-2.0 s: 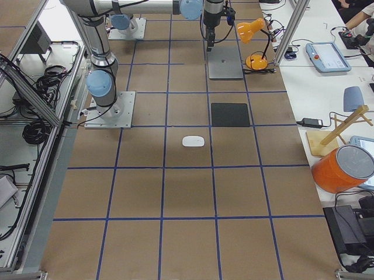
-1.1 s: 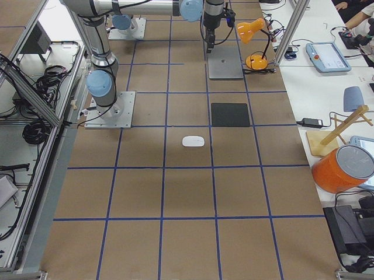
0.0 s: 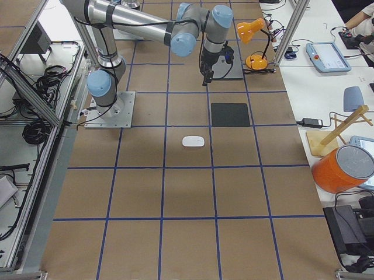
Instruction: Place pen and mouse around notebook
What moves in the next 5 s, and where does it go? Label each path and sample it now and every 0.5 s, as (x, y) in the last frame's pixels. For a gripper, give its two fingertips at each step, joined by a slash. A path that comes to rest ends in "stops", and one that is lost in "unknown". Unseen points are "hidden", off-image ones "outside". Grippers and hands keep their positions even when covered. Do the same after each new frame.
white computer mouse: (193, 141) (193, 141) (193, 141) (193, 141) (194, 141) (196, 141) (199, 140) (219, 124) (223, 120) (226, 116) (227, 115)
pink pen: hidden (193, 10) (193, 10) (193, 10) (194, 10) (194, 10) (195, 10) (195, 6) (198, 13) (202, 19) (202, 30)
left gripper: outside outside outside outside (196, 12)/(196, 9) (197, 12)/(197, 9) (197, 11)/(197, 9) (198, 7)/(196, 5) (201, 12)/(200, 11) (205, 18)/(203, 17) (205, 28)/(203, 27)
right gripper: (205, 86)/(206, 79) (201, 120)/(202, 112) (199, 131)/(200, 123) (198, 140)/(199, 131) (197, 147)/(198, 138) (198, 147)/(199, 137) (200, 145)/(201, 136) (221, 129)/(221, 120) (225, 125)/(225, 115) (228, 120)/(228, 111) (231, 117)/(231, 107)

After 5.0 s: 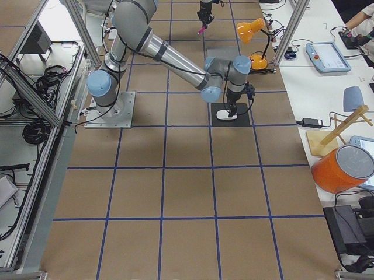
pink pen: (202, 30) (199, 40) (195, 50) (193, 57) (193, 60) (192, 62) stops
left gripper: (205, 28)/(203, 27) (201, 38)/(198, 37) (197, 48)/(194, 48) (195, 54)/(192, 54) (195, 57)/(192, 57) (196, 57)/(190, 57) (200, 54)/(188, 54) outside outside outside outside
right gripper: (231, 117)/(231, 108) (220, 93)/(220, 86) (210, 70)/(210, 63) (202, 53)/(203, 48) (203, 55)/(204, 49) stops

